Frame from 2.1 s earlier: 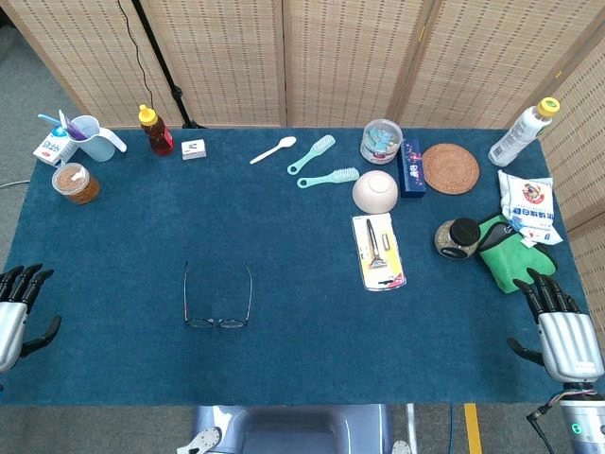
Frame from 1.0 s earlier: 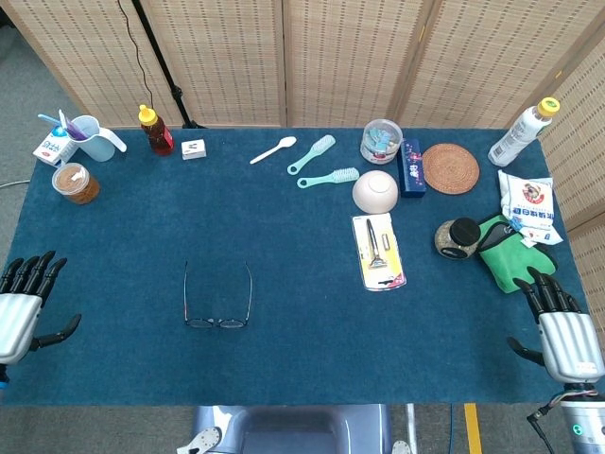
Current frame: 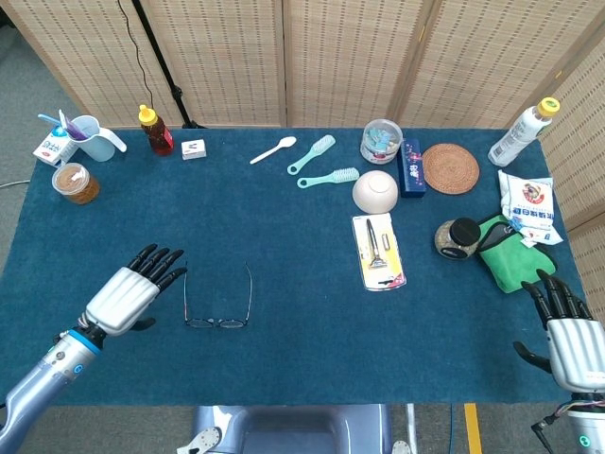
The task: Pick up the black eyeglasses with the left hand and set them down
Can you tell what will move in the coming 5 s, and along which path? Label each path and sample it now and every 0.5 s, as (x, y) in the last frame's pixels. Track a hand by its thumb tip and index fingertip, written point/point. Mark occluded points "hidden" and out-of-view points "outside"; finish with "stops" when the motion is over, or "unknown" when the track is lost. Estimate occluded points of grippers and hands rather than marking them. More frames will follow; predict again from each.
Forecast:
left robot hand: (154, 321)/(186, 270) (181, 332)/(220, 287) (196, 333)/(239, 291) (206, 328)/(249, 288) (217, 322)/(255, 290) (225, 319)/(259, 293) (231, 320)/(264, 295) (232, 321)/(263, 298) (231, 322)/(259, 299) (228, 323)/(255, 301) (220, 323)/(248, 302)
right robot hand: (514, 342)/(522, 282) (520, 343)/(528, 282) (525, 345)/(535, 284) (527, 345)/(539, 284) (532, 346)/(546, 285) (536, 348)/(552, 288) (540, 349)/(556, 288) (542, 349)/(558, 289) (542, 349)/(559, 289) (541, 349)/(557, 290) (539, 348)/(554, 290)

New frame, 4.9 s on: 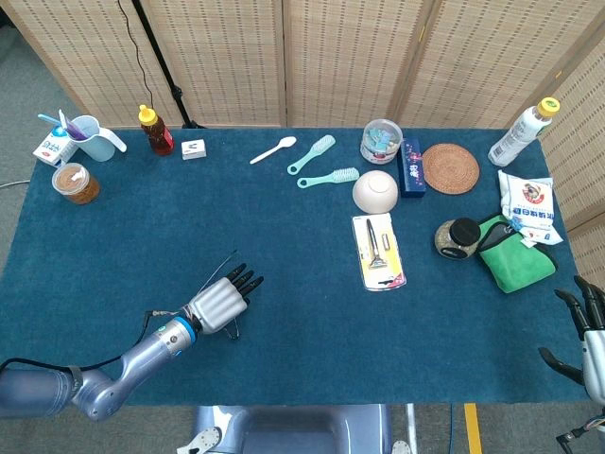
left robot hand: (221, 323)/(249, 302) (216, 324)/(244, 302) (213, 325)/(241, 304) (216, 322)/(244, 299) (215, 321)/(247, 293) (211, 324)/(241, 299) (213, 325)/(243, 301) (212, 322)/(241, 298) (211, 317)/(241, 286) (205, 316)/(238, 270) (205, 319)/(229, 264)

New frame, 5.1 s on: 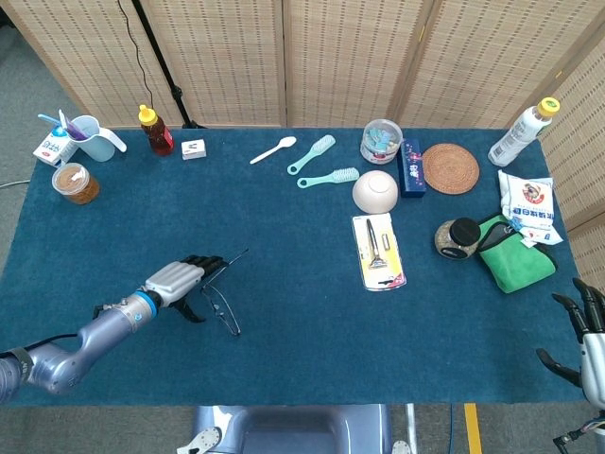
black eyeglasses: (222, 298) (222, 298) (222, 298) (226, 300) (233, 305) (235, 306) (235, 306) (235, 306) (235, 306) (237, 307) (232, 310)
left robot hand: (205, 320)/(228, 264) (222, 305)/(233, 250) (243, 301)/(252, 249) (259, 310)/(270, 258) (268, 325)/(284, 272) (257, 329)/(281, 277) (231, 320)/(265, 273) (217, 311)/(247, 271) (220, 317)/(249, 279) (222, 317)/(248, 282) (220, 319)/(242, 285)
right robot hand: (538, 349)/(552, 294) (539, 350)/(554, 295) (544, 352)/(561, 297) (550, 354)/(568, 300) (554, 356)/(573, 301) (552, 355)/(572, 301) (548, 353)/(566, 299) (552, 355)/(571, 300) (556, 357)/(577, 303) stops

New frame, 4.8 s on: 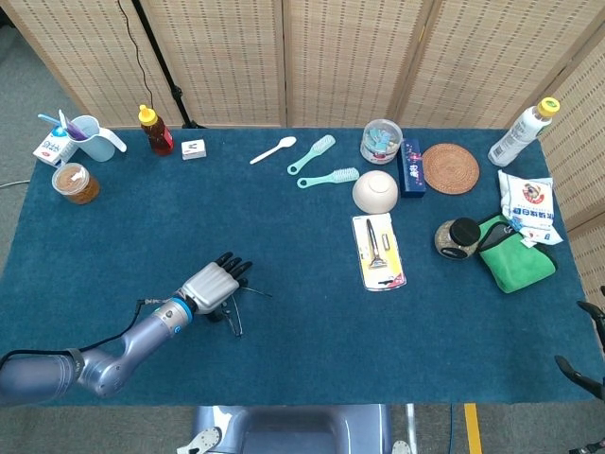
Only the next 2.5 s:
black eyeglasses: (237, 307) (225, 313) (218, 314) stops
left robot hand: (222, 318)/(247, 283) (216, 321)/(236, 289) (216, 320)/(238, 285) (213, 312)/(238, 269) (172, 302)/(187, 244) (113, 310)/(112, 246)
right robot hand: (556, 357)/(578, 302) (555, 355)/(577, 301) (556, 355)/(578, 301) (557, 352)/(578, 299) (548, 342)/(564, 287) (533, 333)/(545, 277)

